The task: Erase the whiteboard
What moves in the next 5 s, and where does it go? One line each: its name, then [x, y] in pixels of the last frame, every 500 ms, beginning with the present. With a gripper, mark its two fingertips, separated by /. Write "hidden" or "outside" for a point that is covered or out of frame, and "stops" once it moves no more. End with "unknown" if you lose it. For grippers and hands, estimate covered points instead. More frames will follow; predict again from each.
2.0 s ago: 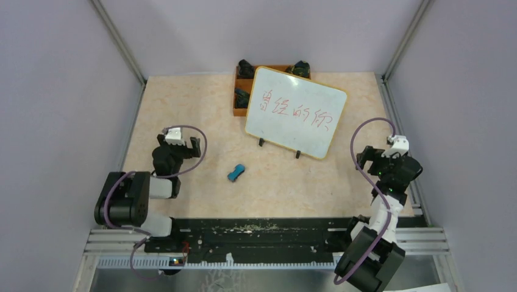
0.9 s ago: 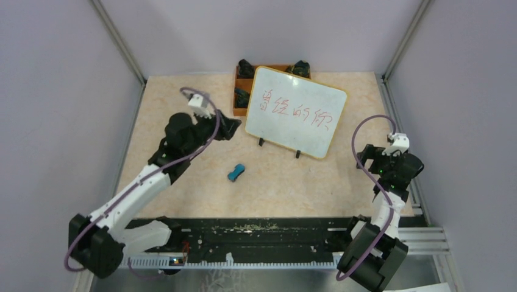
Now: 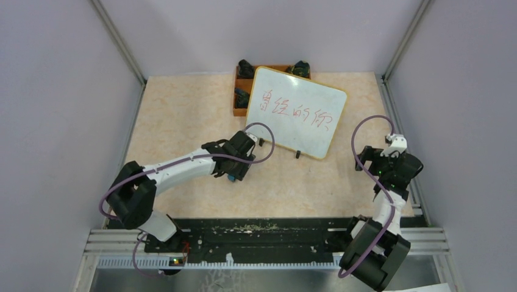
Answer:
blue eraser: [236, 173] [236, 173] [236, 173] [236, 173] [236, 172] [240, 162] [246, 148] [251, 131] [256, 122] [256, 117] [257, 117]
robot's left gripper: [227, 166]/[241, 174] [231, 167]/[242, 173] [233, 167]/[243, 172] [233, 169]/[242, 173] [237, 170]/[240, 172] [240, 162]/[243, 163] [247, 146]/[250, 147] [251, 129]/[254, 130] [258, 117]/[261, 118] stops
robot's right gripper: [357, 155]/[378, 157] [357, 156]/[378, 158] [357, 156]/[378, 158] [357, 155]/[378, 157] [357, 155]/[378, 157] [358, 155]/[377, 158] [373, 120]/[391, 120] [362, 100]/[374, 97] [352, 93]/[358, 90] [339, 95]/[343, 93] [339, 95]/[343, 93]

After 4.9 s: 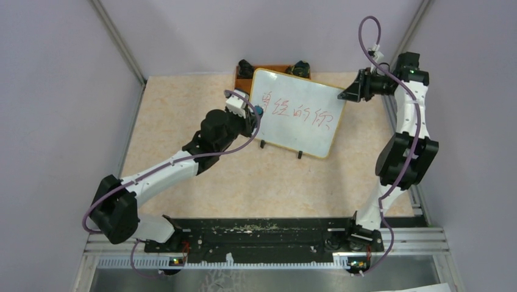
blue eraser: [256, 117] [260, 119] [264, 120] [265, 120] [264, 120] [265, 118] [267, 108] [266, 100] [265, 94] [271, 96] [275, 95]
robot's left gripper: [256, 114]/[259, 116] [261, 118]/[263, 120] [265, 117]/[268, 118] [267, 118]/[269, 119] [266, 117]/[269, 119] [265, 117]/[268, 118] [265, 105]/[268, 106] [262, 98]/[265, 99] [261, 90]/[264, 91] [271, 93]/[273, 94] [277, 93]/[279, 94]
robot's right gripper: [338, 96]/[343, 94] [350, 83]/[356, 80] [346, 98]/[350, 97] [358, 96]/[363, 94] [354, 96]/[357, 94] [341, 96]/[344, 94] [342, 97]/[342, 97] [342, 101]/[342, 101] [342, 103]/[342, 103] stops

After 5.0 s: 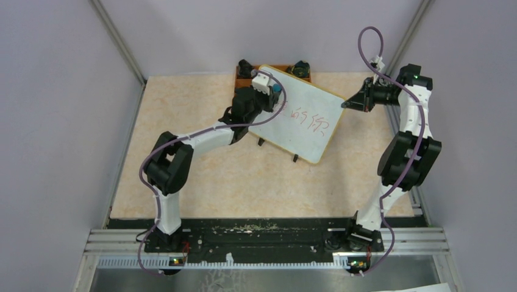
blue eraser: [275, 95] [255, 87] [274, 101] [253, 102] [269, 109] [256, 107] [264, 109] [274, 112] [262, 108] [255, 109] [266, 110]
robot's left gripper: [274, 91]/[276, 92] [256, 85]/[259, 86] [275, 99]/[278, 100] [254, 99]/[257, 100] [272, 107]/[274, 108] [259, 105]/[262, 106] [264, 107]/[266, 107] [275, 109]/[277, 110] [261, 106]/[264, 106] [251, 106]/[253, 106] [271, 109]/[274, 110]

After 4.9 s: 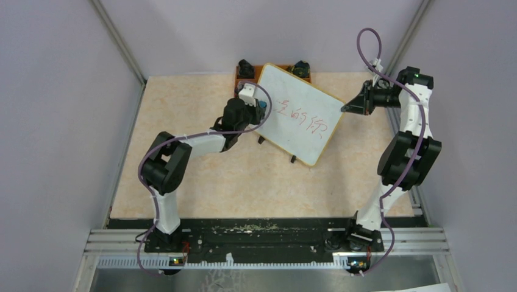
blue eraser: [261, 110] [279, 110] [267, 100] [284, 100] [292, 101] [280, 106] [277, 109] [289, 116] [268, 106] [286, 104] [307, 112]
robot's left gripper: [262, 109]/[265, 109] [283, 108]/[285, 109] [266, 99]/[268, 100] [278, 96]/[281, 97] [293, 100]/[296, 101] [276, 106]/[279, 107] [276, 107]/[278, 108] [291, 116]/[293, 117] [265, 107]/[268, 107] [287, 98]/[289, 100] [309, 110]/[311, 112]

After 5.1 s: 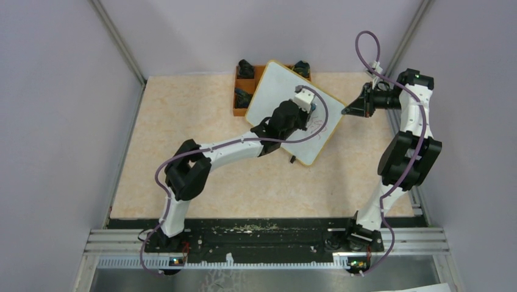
blue eraser: [309, 113] [290, 109] [296, 115] [293, 122] [290, 119] [313, 124] [290, 117] [305, 117] [319, 122] [316, 126] [305, 122]
robot's left gripper: [309, 111]/[312, 112] [289, 109]/[292, 110] [290, 112]/[293, 113] [301, 120]/[303, 121] [276, 118]/[279, 119] [314, 124]/[316, 125] [291, 118]/[293, 119] [304, 116]/[307, 117] [321, 122]/[323, 123] [318, 122]/[320, 124] [301, 120]/[304, 121]

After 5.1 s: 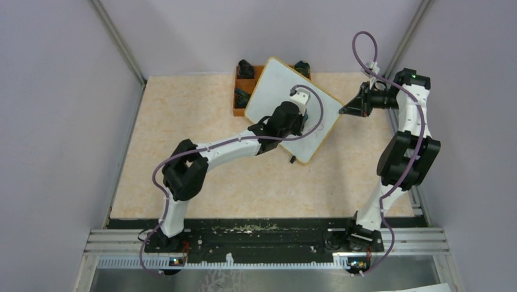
blue eraser: [303, 121] [333, 130] [314, 131] [305, 123] [324, 127] [311, 126] [300, 123] [317, 132] [301, 126] [299, 127] [316, 136]
robot's left gripper: [303, 121]/[305, 122] [331, 129]/[334, 131] [311, 128]/[313, 129] [303, 122]/[306, 123] [325, 127]/[327, 128] [306, 123]/[308, 124] [294, 120]/[297, 121] [322, 132]/[324, 134] [297, 125]/[299, 126] [297, 125]/[300, 126] [315, 134]/[317, 136]

